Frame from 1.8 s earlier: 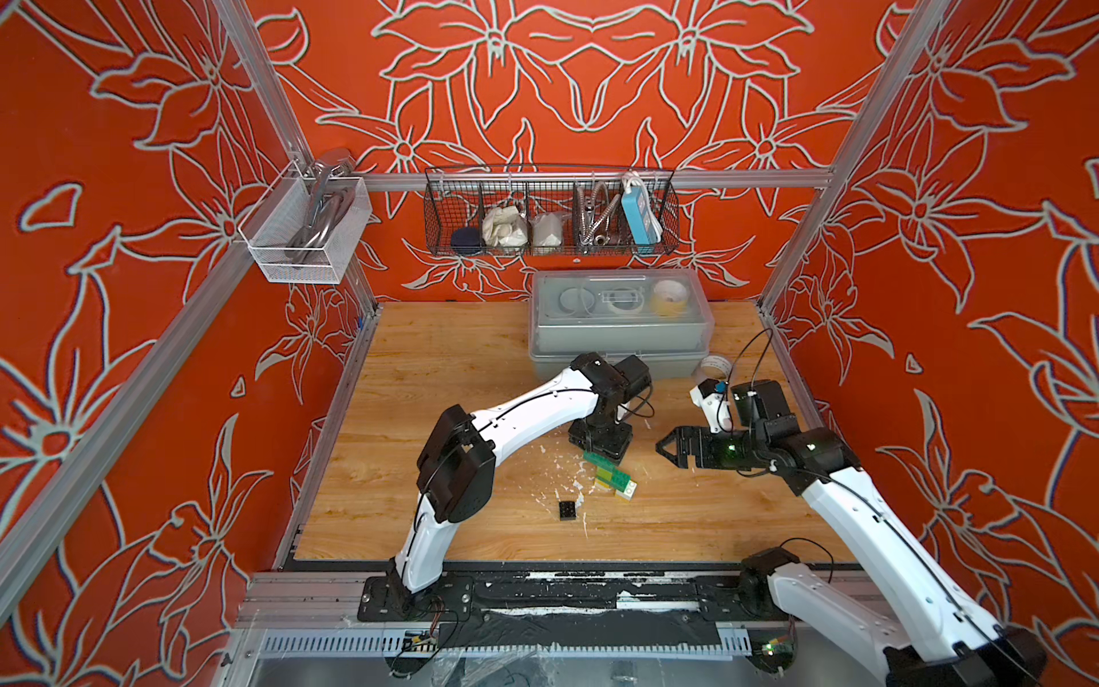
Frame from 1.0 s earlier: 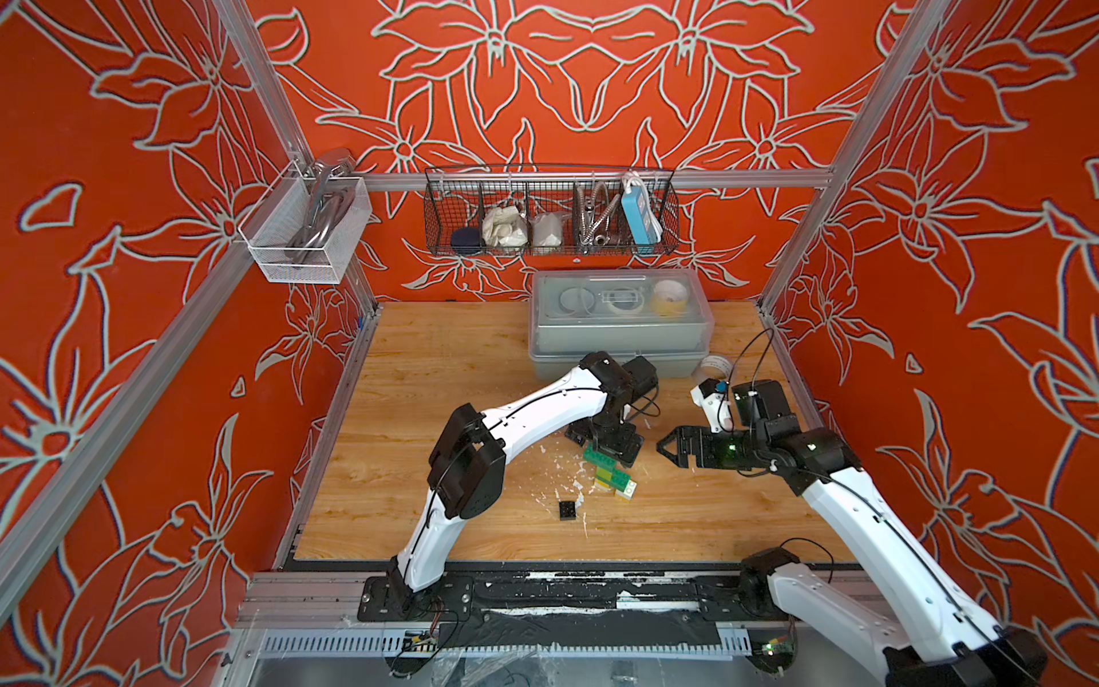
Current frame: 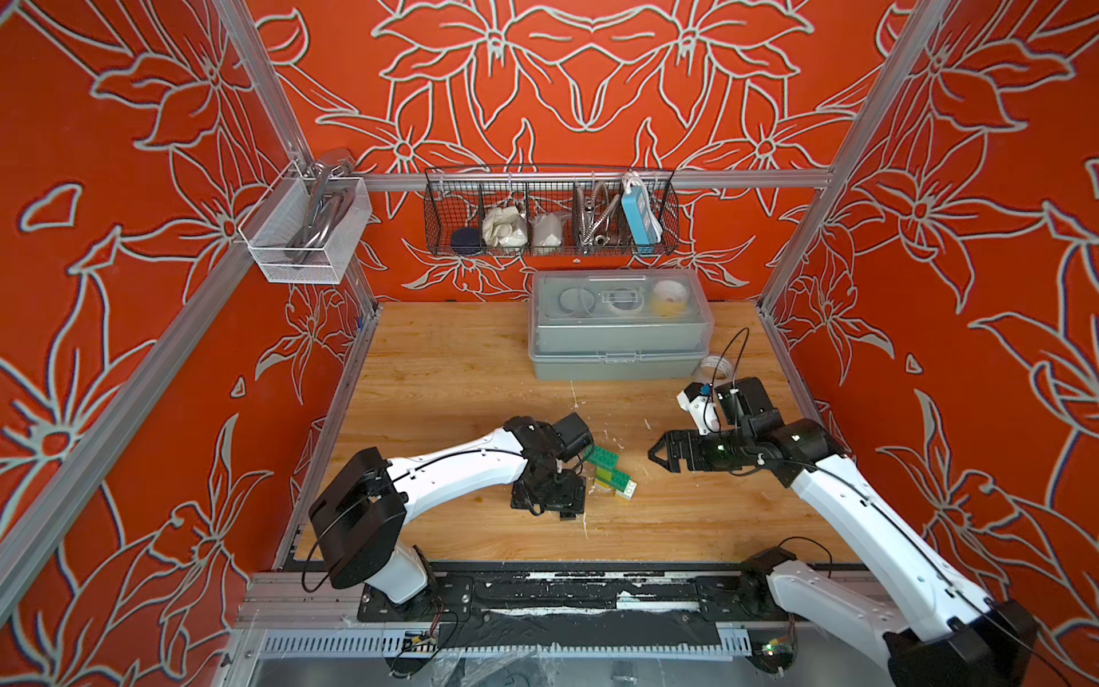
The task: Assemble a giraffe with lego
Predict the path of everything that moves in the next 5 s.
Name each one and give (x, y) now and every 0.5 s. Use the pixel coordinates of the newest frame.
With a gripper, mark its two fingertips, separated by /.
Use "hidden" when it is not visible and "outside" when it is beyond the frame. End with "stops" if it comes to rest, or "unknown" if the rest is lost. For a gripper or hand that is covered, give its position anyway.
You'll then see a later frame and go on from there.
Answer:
small black lego brick: (567, 510) (567, 510) (567, 510) (561, 510) (599, 447) (607, 450) stops
robot's left gripper: (535, 507)/(577, 510) (554, 511)/(584, 511) (561, 513)/(580, 513) (555, 512)/(568, 513) (599, 446)/(613, 449) (600, 451)/(613, 456) stops

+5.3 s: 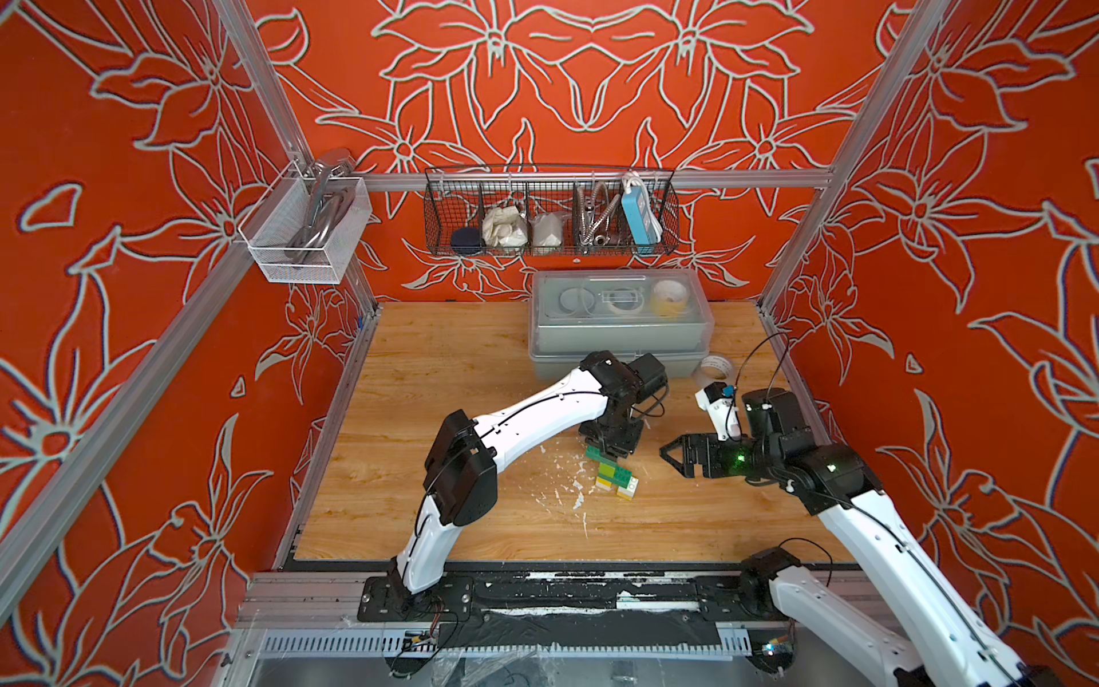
robot's left gripper: (606, 450)/(623, 456) (606, 448)/(625, 456) (604, 453)/(624, 461) (603, 453)/(625, 462) (605, 436)/(630, 444) (542, 437)/(567, 441) (543, 442)/(568, 446) (544, 440)/(570, 443) (548, 436)/(574, 439) stops
robot's right gripper: (662, 452)/(698, 450) (661, 451)/(697, 449) (661, 452)/(697, 450) (661, 452)/(697, 450) (659, 453)/(695, 451) (625, 457)/(659, 451) (612, 450)/(645, 444) stops

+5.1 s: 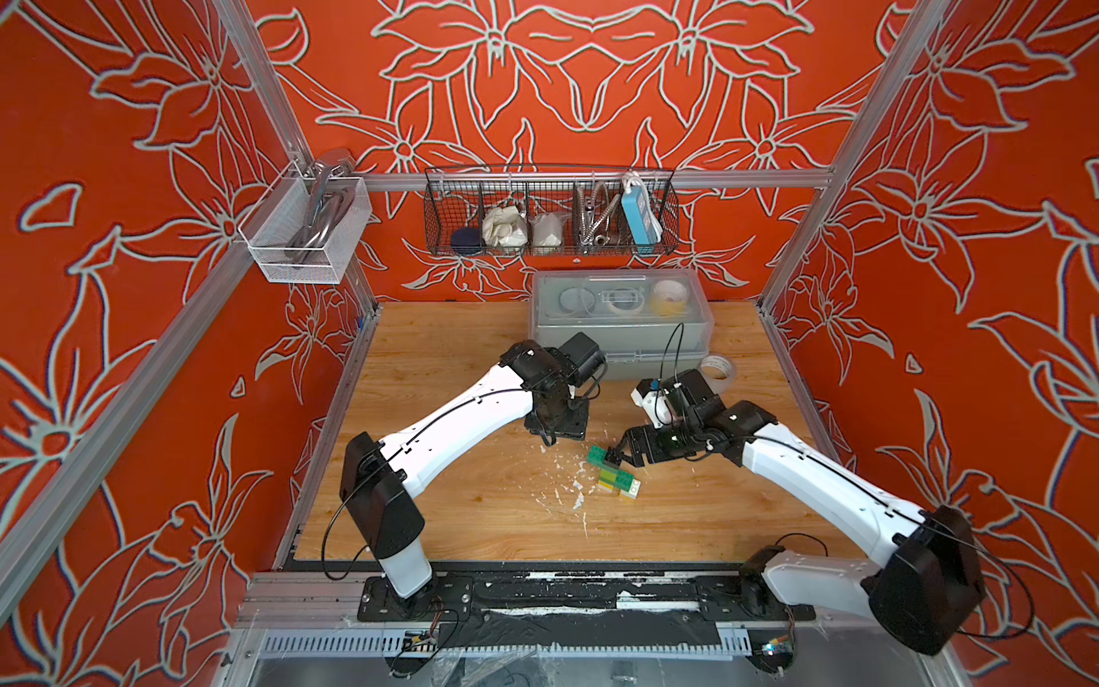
robot's left gripper: (554, 431)/(579, 433) (554, 432)/(580, 434) (536, 443)/(561, 442) (538, 449)/(562, 446) (532, 448)/(557, 445) (521, 448)/(545, 444) (515, 465)/(538, 459) stops
robot's right gripper: (618, 454)/(649, 447) (623, 458)/(656, 449) (645, 489)/(681, 485) (641, 502)/(675, 509) (624, 483)/(653, 490) (623, 481)/(652, 483) (616, 486)/(641, 465) (607, 498)/(631, 471) (606, 489)/(629, 460) (599, 484)/(620, 454) (598, 480)/(615, 453)

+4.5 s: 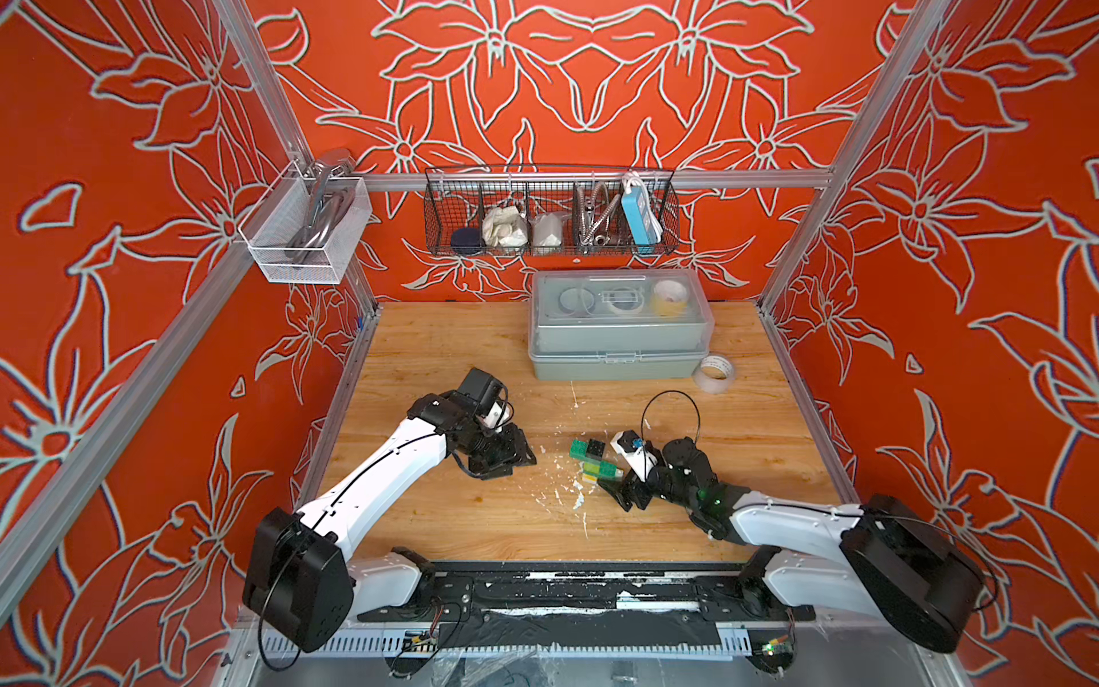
green, yellow and white lego giraffe body: (596, 464) (596, 464) (596, 464) (596, 464) (596, 464) (596, 461) (591, 459) (590, 471) (583, 475) (576, 475) (572, 477)
robot's left gripper: (513, 471)/(535, 462) (512, 470)/(533, 461) (511, 469)/(532, 459) (505, 466)/(525, 455) (502, 466)/(522, 455) (502, 470)/(521, 459) (498, 463)/(518, 453) (492, 457)/(512, 449) (493, 448)/(514, 441) (500, 447)/(523, 443) (499, 444)/(523, 441)
robot's right gripper: (598, 483)/(619, 452) (598, 480)/(615, 453) (599, 481)/(613, 457) (600, 481)/(611, 461) (601, 480)/(610, 463) (602, 479)/(609, 466) (599, 472)/(604, 460) (599, 483)/(602, 479) (590, 482)/(594, 480) stops

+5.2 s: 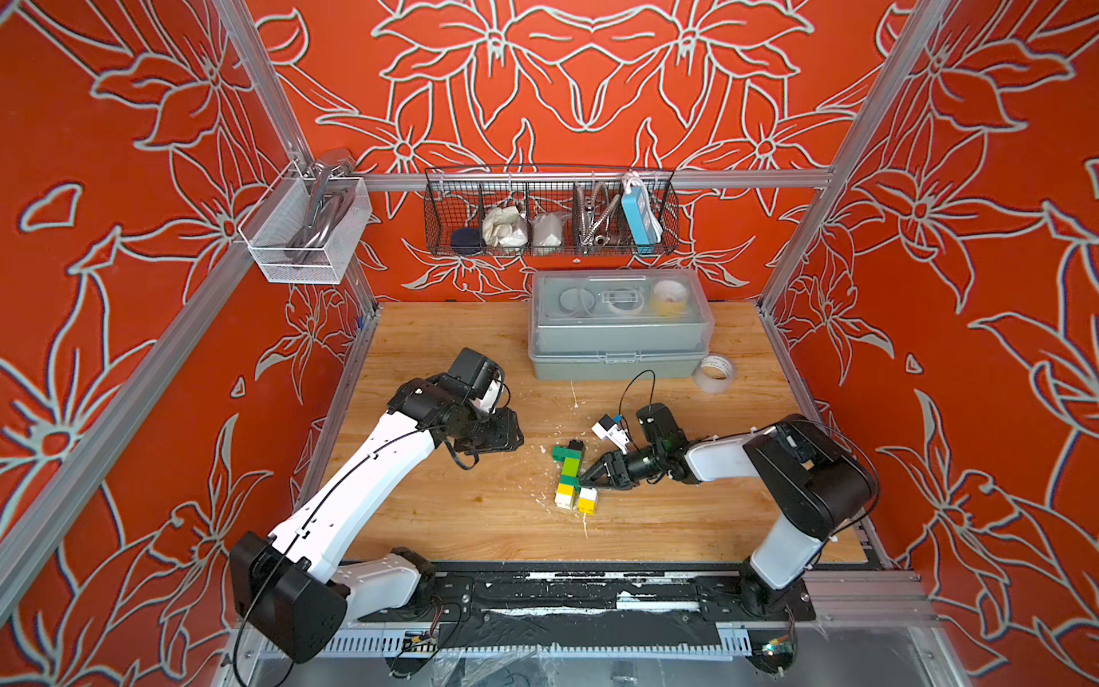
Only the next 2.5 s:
robot's left gripper: (499, 444)/(523, 441) (495, 444)/(529, 440) (445, 430)/(489, 419) (412, 429)/(455, 421) (423, 414)/(463, 410) (423, 410)/(463, 406)
robot's right gripper: (581, 482)/(589, 485) (596, 477)/(619, 472) (678, 402)/(721, 398) (685, 411)/(724, 402) (694, 400)/(735, 396) (695, 399)/(737, 395)

